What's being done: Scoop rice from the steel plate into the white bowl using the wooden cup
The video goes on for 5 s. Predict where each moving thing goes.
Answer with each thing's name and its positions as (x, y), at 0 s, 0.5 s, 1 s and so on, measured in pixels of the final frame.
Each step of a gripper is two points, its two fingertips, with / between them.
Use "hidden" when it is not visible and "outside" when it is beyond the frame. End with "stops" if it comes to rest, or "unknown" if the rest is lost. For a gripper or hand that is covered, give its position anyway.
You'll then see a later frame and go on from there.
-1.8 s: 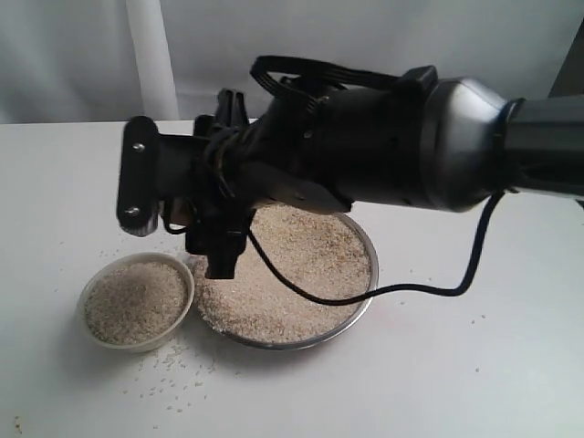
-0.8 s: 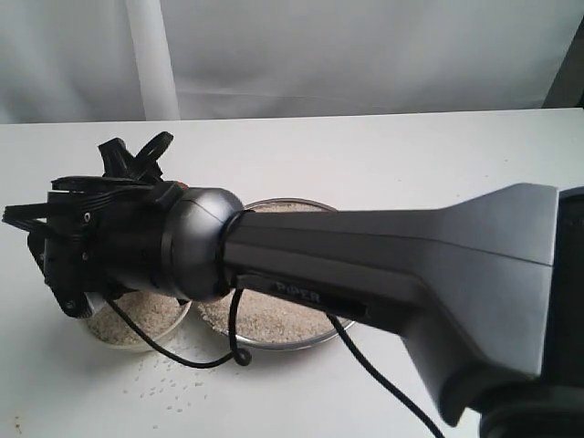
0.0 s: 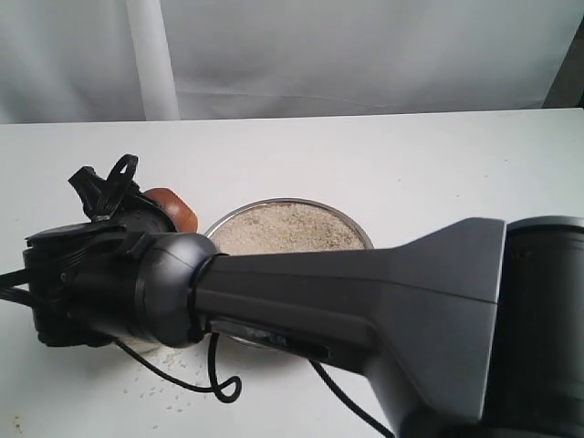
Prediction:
wooden cup: (163, 223) (152, 216) (141, 208) (132, 201) hidden hidden (162, 174) (233, 158) (406, 150) (461, 179) (467, 234)
robot's right gripper: (182, 246)/(136, 198) (171, 242)/(117, 198) (169, 221)/(109, 182) (161, 211)/(95, 176) (159, 255)/(123, 197) (137, 216)/(165, 149) (115, 212)/(169, 156) (200, 190)/(251, 143) (359, 164)/(418, 141) (416, 188)/(479, 175) (422, 239)/(479, 226)

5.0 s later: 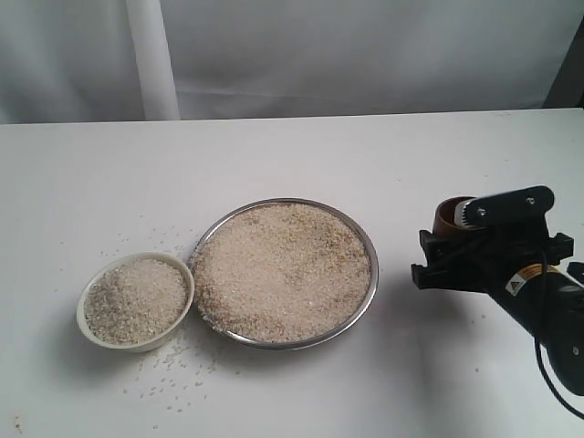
wooden cup: (467, 234) (469, 244) (471, 254) (473, 265) stops
robot's right gripper: (422, 239)/(479, 226) (421, 263)/(476, 249) (421, 264)/(476, 251) (414, 269)/(484, 251) (423, 237)/(504, 219) (517, 208)/(555, 201) (563, 175)/(564, 175) (565, 182)/(565, 182) outside outside outside

